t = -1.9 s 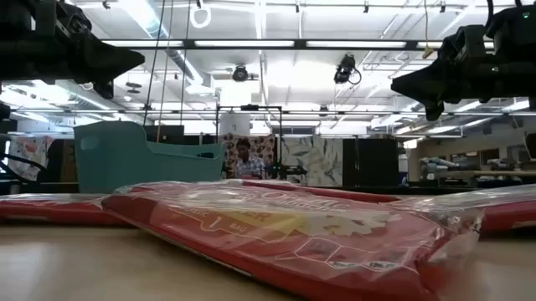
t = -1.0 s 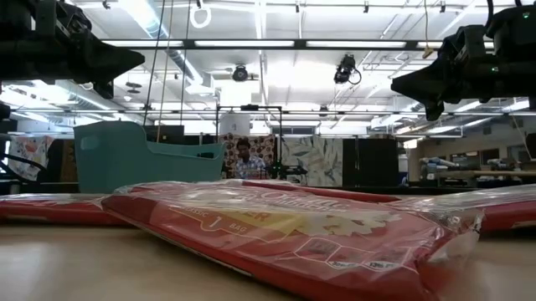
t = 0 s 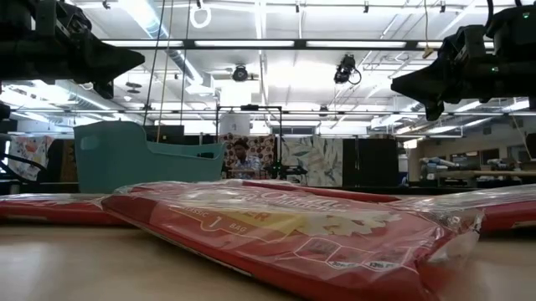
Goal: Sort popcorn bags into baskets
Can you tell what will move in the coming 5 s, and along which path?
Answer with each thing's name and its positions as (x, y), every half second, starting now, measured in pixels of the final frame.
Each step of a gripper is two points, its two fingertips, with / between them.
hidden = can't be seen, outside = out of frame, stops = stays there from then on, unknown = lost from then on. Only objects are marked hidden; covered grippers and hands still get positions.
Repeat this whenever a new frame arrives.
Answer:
red popcorn bag: (219, 187) (219, 187) (219, 187) (219, 187) (219, 187) (219, 187) (219, 187) (219, 187) (219, 187) (219, 187) (213, 168)
robot's left gripper: (143, 59)/(143, 58) (139, 28)/(138, 27) (136, 19)/(135, 18) (151, 48)/(151, 47) (187, 57)/(187, 56) (198, 104)/(195, 102) (187, 144)/(179, 148) (198, 157)/(186, 163) (193, 187)/(177, 196) (193, 190)/(183, 196) (182, 184)/(181, 185)
robot's right gripper: (392, 84)/(391, 87) (392, 83)/(391, 87) (390, 77)/(390, 80) (402, 37)/(399, 42) (379, 43)/(376, 48) (324, 48)/(323, 52) (320, 50)/(320, 54) (321, 53)/(320, 56) stops

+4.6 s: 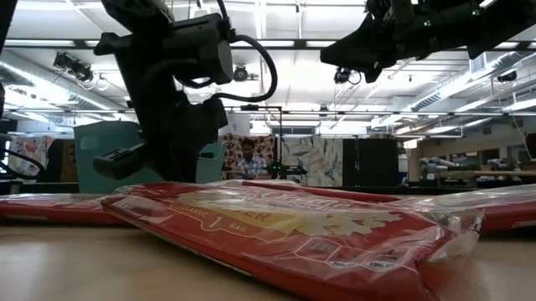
red popcorn bag: (219, 187) (212, 163) (204, 139) (197, 115) (175, 111) (153, 107) (139, 110) (131, 118) (125, 126) (133, 136) (141, 145)
robot's left gripper: (192, 191)/(185, 195) (185, 169)/(185, 169) (207, 111)/(207, 111) (200, 74)/(200, 74) (171, 60)/(171, 60) (138, 66)/(138, 66) (137, 65)/(137, 65) (125, 81)/(125, 81) (121, 83)/(121, 83) (114, 112)/(114, 112) (153, 118)/(153, 118)

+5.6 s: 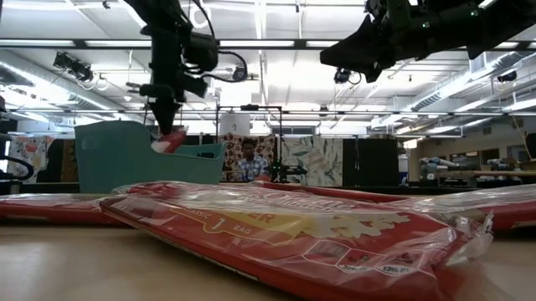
red popcorn bag: (230, 190) (230, 190) (230, 190) (230, 190) (230, 190) (230, 190) (230, 190) (230, 190) (230, 190) (230, 190) (229, 178)
robot's left gripper: (167, 137)/(167, 137) (167, 143)/(164, 145) (215, 125)/(212, 124) (228, 169)/(226, 170) (229, 194)/(227, 194) (228, 195)/(228, 195) (216, 178)/(216, 178) (196, 181)/(181, 185) (190, 193)/(174, 201) (194, 197)/(184, 202) (197, 196)/(196, 196)

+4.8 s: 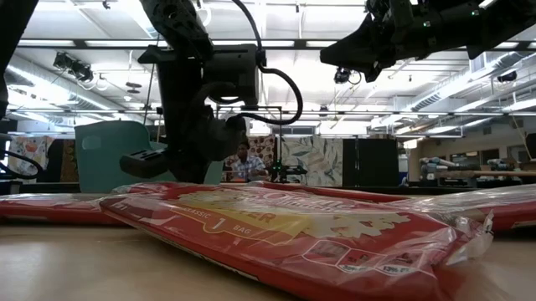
red popcorn bag: (230, 190) (226, 161) (221, 133) (210, 110) (169, 109) (140, 123) (119, 133) (107, 131) (104, 128) (122, 139) (141, 151)
robot's left gripper: (196, 201)/(195, 201) (210, 158)/(210, 159) (219, 102)/(219, 102) (202, 72)/(202, 72) (162, 74)/(162, 74) (123, 88)/(123, 88) (96, 99)/(96, 99) (85, 95)/(85, 95) (88, 90)/(88, 90) (129, 107)/(129, 107) (150, 124)/(150, 124)

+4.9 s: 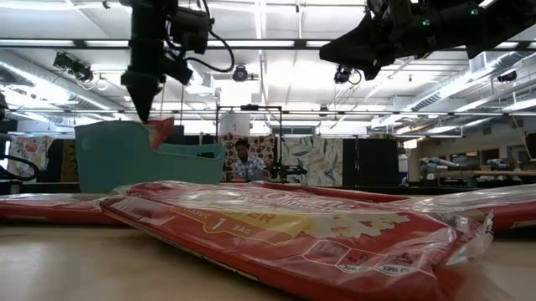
red popcorn bag: (140, 150) (146, 155) (152, 160) hidden hidden hidden hidden hidden hidden hidden hidden
robot's left gripper: (145, 122)/(145, 122) (162, 130)/(162, 130) (167, 144)/(167, 145) (177, 138)/(176, 139) (218, 126)/(215, 128) (229, 171)/(224, 170) (237, 183)/(233, 178) (244, 184)/(241, 180) (249, 191)/(246, 187) (248, 196)/(245, 192) (244, 194)/(243, 194)

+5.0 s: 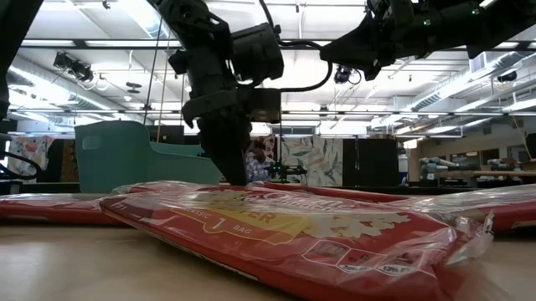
red popcorn bag: (317, 193) (276, 164) (238, 145) (214, 134) (201, 115) (181, 125) (178, 134) (180, 140) (177, 146) (169, 148) hidden
robot's left gripper: (244, 194)/(243, 194) (240, 124)/(240, 124) (221, 104)/(221, 104) (210, 88)/(210, 88) (196, 73)/(196, 73) (178, 86)/(178, 86) (176, 92)/(176, 92) (174, 110)/(174, 110) (153, 114)/(153, 114) (145, 115)/(146, 115) (175, 106)/(175, 104)

